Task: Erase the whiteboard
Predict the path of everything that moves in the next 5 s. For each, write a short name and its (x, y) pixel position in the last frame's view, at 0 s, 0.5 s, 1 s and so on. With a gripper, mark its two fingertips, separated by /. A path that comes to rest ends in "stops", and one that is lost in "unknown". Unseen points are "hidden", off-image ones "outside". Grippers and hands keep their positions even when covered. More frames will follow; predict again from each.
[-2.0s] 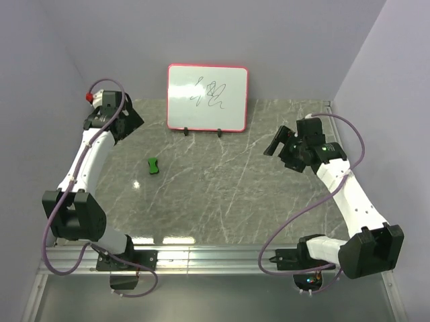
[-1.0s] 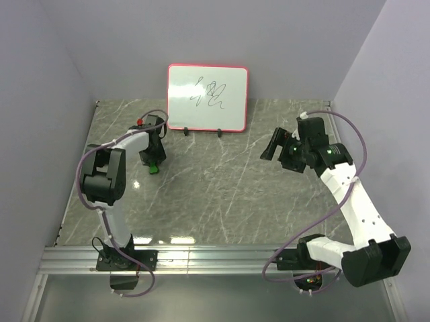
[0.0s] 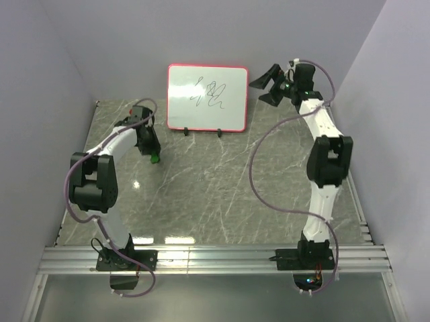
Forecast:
green eraser: (155, 156) (166, 140) (178, 128) (190, 118) (189, 113) (189, 112) (200, 125) (214, 133) (202, 123) (195, 120) (196, 116)
red-framed whiteboard: (207, 98) (206, 100) (205, 102) (206, 106) (206, 109) (205, 112) stops
robot's left gripper: (152, 153)/(158, 150) (161, 142)/(167, 139) (175, 119)/(181, 116) (201, 116)/(206, 114) (220, 126)/(225, 126) (184, 104)/(189, 102) (203, 125)/(208, 124) (213, 128)/(218, 127) (200, 117)/(205, 115) (193, 117)/(198, 115) (193, 117)/(198, 115)
robot's right gripper: (250, 85)/(259, 97) (243, 87)/(248, 99) (233, 108)/(235, 113) (227, 128)/(229, 131) (223, 141)/(225, 142) (221, 143)/(223, 144) (216, 164)/(216, 164) (214, 162)/(219, 165) (232, 146)/(242, 153) (247, 108)/(255, 115) (234, 104)/(238, 109)

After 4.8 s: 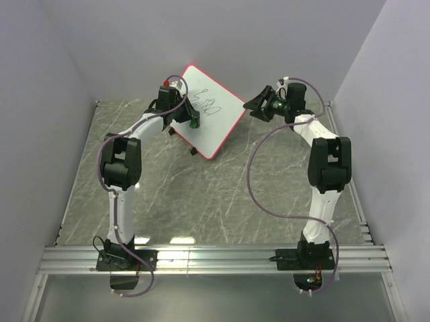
green eraser: (195, 120) (197, 111) (205, 103) (207, 98) (190, 103) (209, 110) (203, 116) (203, 113) (204, 108) (187, 114) (218, 117)
red-framed whiteboard: (204, 112) (203, 113) (203, 113) (203, 114) (203, 114) (203, 114) (202, 114) (199, 114) (196, 116) (197, 118) (199, 119)
robot's left gripper: (193, 117)/(198, 115) (194, 111)/(198, 109) (219, 101)/(224, 100) (203, 95)/(208, 94) (183, 101)/(188, 99) (227, 114)/(231, 113) (190, 112)/(195, 111) (198, 112)/(203, 110) (213, 103)/(217, 101) (180, 116)/(184, 113) (220, 115)/(224, 113)
robot's right gripper: (244, 105)/(250, 113) (227, 108)/(227, 108) (228, 110)/(228, 110) (229, 111)/(229, 111) (228, 110)/(228, 110) (229, 112)/(229, 112) (227, 111)/(228, 111) (224, 114)/(224, 114) (220, 118)/(220, 118) (219, 119)/(219, 119) (222, 119)/(223, 120)

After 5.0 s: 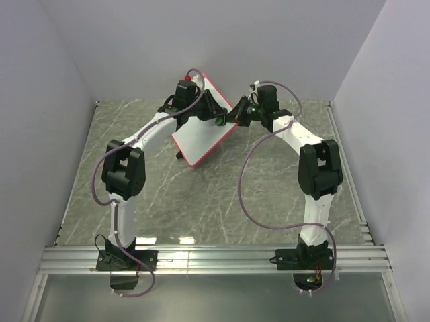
green eraser: (221, 117) (196, 117) (205, 114) (220, 102) (201, 107) (215, 101) (205, 98) (200, 99) (210, 98) (210, 97) (205, 97)
robot's left gripper: (221, 115)/(225, 113) (195, 116)/(199, 113) (201, 113)/(205, 111) (218, 98)/(222, 96) (196, 108)/(200, 106) (215, 102)/(219, 100) (207, 97)/(211, 95) (199, 99)/(203, 97) (212, 98)/(216, 96) (213, 97)/(218, 95) (204, 97)/(208, 95)
robot's right gripper: (222, 120)/(223, 120) (224, 120)/(224, 120) (224, 120)/(225, 120) (224, 122)/(225, 122) (222, 120)/(223, 121) (222, 121)/(223, 121) (222, 122)/(223, 123) (219, 124)/(220, 124) (217, 126)/(218, 127) (217, 128)/(217, 129) (215, 130)/(216, 130)

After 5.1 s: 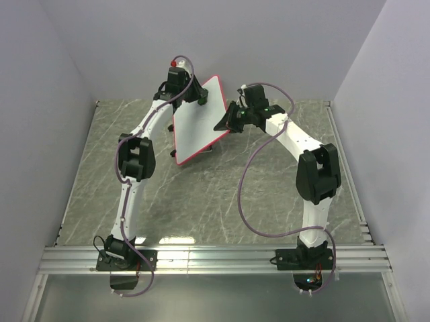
green eraser: (203, 97) (198, 117) (205, 113) (201, 113) (186, 124) (189, 132) (183, 135) (186, 132) (181, 127) (153, 127) (138, 157)
robot's left gripper: (203, 97)/(207, 96) (199, 117)/(204, 116) (206, 113)/(210, 111) (203, 112)/(207, 110) (182, 124)/(186, 122) (194, 127)/(198, 124) (180, 137)/(184, 134) (187, 129)/(191, 126) (184, 129)/(189, 126) (149, 118)/(153, 114) (134, 158)/(140, 154)
robot's right gripper: (215, 130)/(215, 131) (212, 131)/(213, 131) (212, 131)/(213, 131) (212, 131)/(212, 131) (210, 131)/(211, 131) (210, 130)/(211, 131) (212, 132)/(212, 132) (212, 133)/(212, 133) (209, 134)/(211, 135) (197, 137)/(212, 141) (226, 121)/(245, 123)

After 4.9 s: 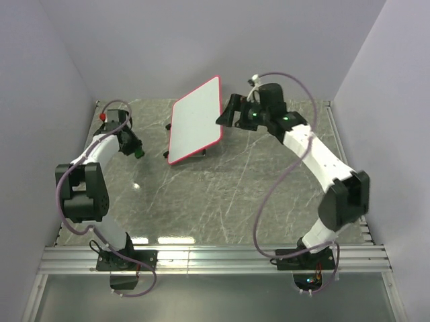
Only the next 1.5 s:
green eraser: (138, 150) (139, 166) stops
robot's left gripper: (134, 150)/(139, 146) (125, 166)/(143, 154) (150, 100)/(172, 88) (147, 117)/(170, 106)
robot's right gripper: (217, 121)/(234, 125) (237, 134)/(257, 135) (250, 150)/(269, 152) (255, 158)/(274, 159)

